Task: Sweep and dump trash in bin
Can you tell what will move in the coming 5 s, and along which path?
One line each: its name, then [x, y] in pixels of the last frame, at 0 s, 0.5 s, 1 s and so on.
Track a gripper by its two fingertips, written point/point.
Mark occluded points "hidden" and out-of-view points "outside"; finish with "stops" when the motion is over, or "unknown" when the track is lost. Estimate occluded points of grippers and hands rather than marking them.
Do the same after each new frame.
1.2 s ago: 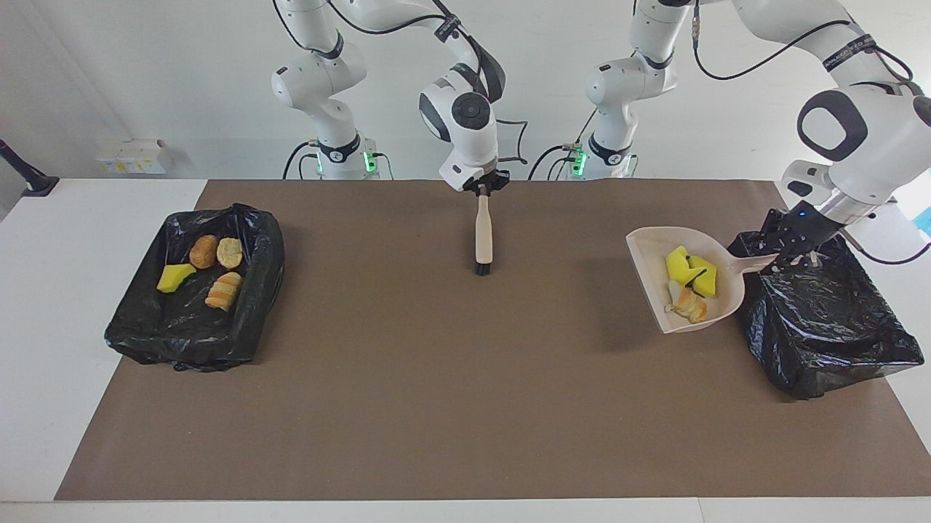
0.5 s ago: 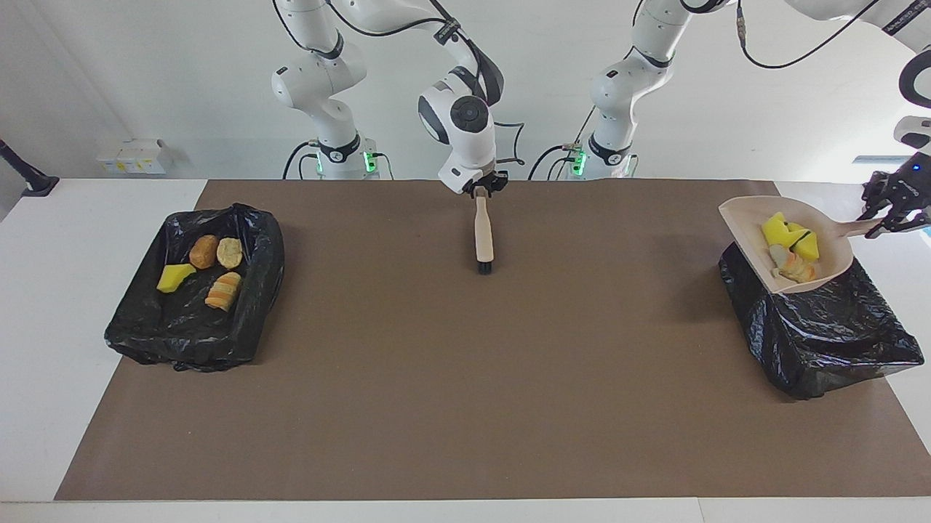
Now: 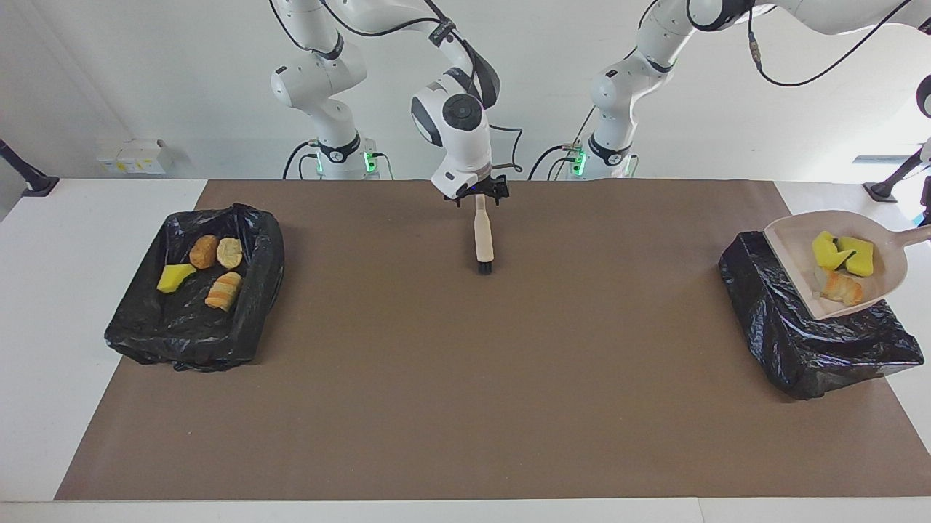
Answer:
beige dustpan: [839, 263] [856, 271] [873, 260] [881, 251] [880, 245] [839, 251] [762, 266] [712, 292] [651, 317] [573, 338] [515, 345]
yellow and green sponge: [829, 251] [839, 265] [833, 261] [817, 267] stops
yellow sponge chunk: [857, 256] [867, 266] [861, 259] [841, 261] [812, 254] [797, 243] stops
golden croissant: [842, 288] [841, 305] [834, 306] stops
robot's left gripper: [922, 227]/outside outside outside outside outside outside [846, 217]/[857, 229] [772, 231]/[786, 241] [675, 248]/[690, 254] [576, 274]/[590, 277] [510, 284]/[524, 286]
robot's right gripper: [461, 204]/[496, 202] [410, 246]/[449, 248] [322, 268]/[363, 275] [267, 245]/[313, 253] [207, 200]/[254, 212] [164, 170]/[213, 181] [162, 158]/[211, 169] [167, 167]/[214, 177] [175, 169]/[223, 178] stops

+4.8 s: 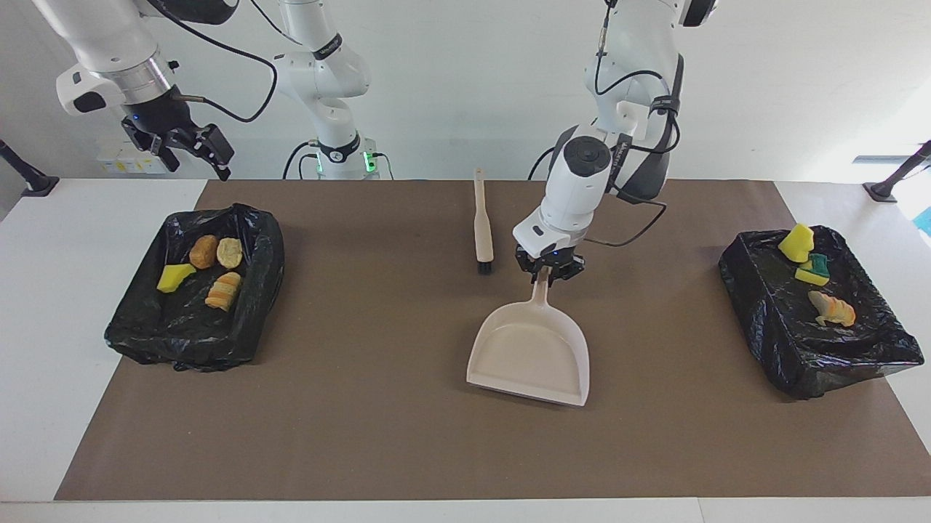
beige dustpan: [529, 347] [500, 343] stops
robot's left gripper: [534, 282]/[547, 285] [498, 281]/[512, 283] [487, 277]/[501, 278] [485, 282]/[498, 283] [485, 284]/[499, 284] [487, 275]/[524, 276] [528, 260]/[571, 259] [604, 259]/[649, 258] [680, 247]/[726, 251] [710, 225]/[759, 231] [706, 203]/[755, 209]
robot's right gripper: [177, 168]/[224, 177] [178, 168]/[225, 176] [179, 168]/[227, 176] [179, 168]/[227, 176] [178, 172]/[229, 176] [202, 174]/[254, 176] stops

